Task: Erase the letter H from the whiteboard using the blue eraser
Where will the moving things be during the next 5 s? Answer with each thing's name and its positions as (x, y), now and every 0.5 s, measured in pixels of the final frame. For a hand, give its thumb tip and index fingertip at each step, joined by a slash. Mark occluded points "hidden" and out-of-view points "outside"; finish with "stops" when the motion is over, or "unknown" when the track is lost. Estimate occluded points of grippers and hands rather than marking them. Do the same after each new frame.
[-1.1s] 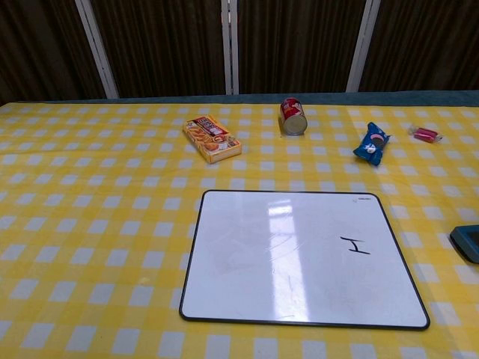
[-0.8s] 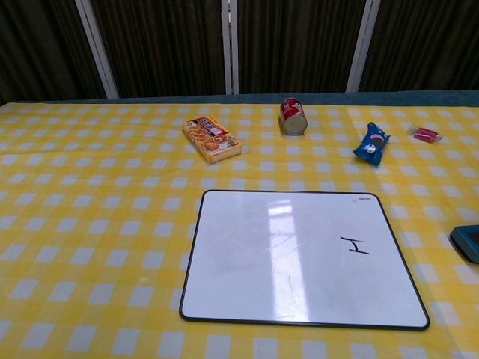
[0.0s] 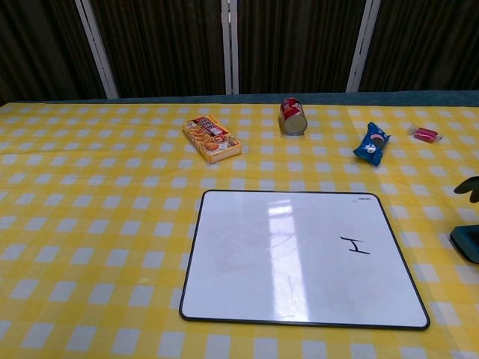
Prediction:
blue eraser: (472, 244) (472, 244) (471, 242) (450, 227) (382, 208) (358, 227) (354, 252) (362, 258) (366, 225) (366, 244) (376, 283)
right robot hand: (478, 251)/(455, 191) (478, 258)/(454, 210) (477, 256)/(468, 222) (453, 241)/(434, 206) (372, 222)/(356, 190) (347, 242)/(331, 211) (342, 269)/(325, 236) (350, 276)/(332, 241) (353, 236)/(341, 208) (353, 258)/(338, 227) (365, 304)/(342, 266)

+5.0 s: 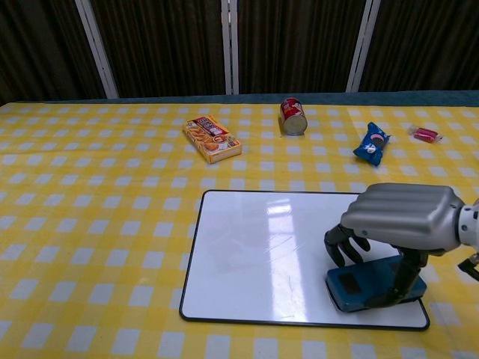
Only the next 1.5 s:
blue eraser: (376, 283) (425, 219) (445, 218) (445, 222)
right robot hand: (365, 304)/(342, 266) (414, 234)/(397, 202) (452, 231)/(410, 175) outside

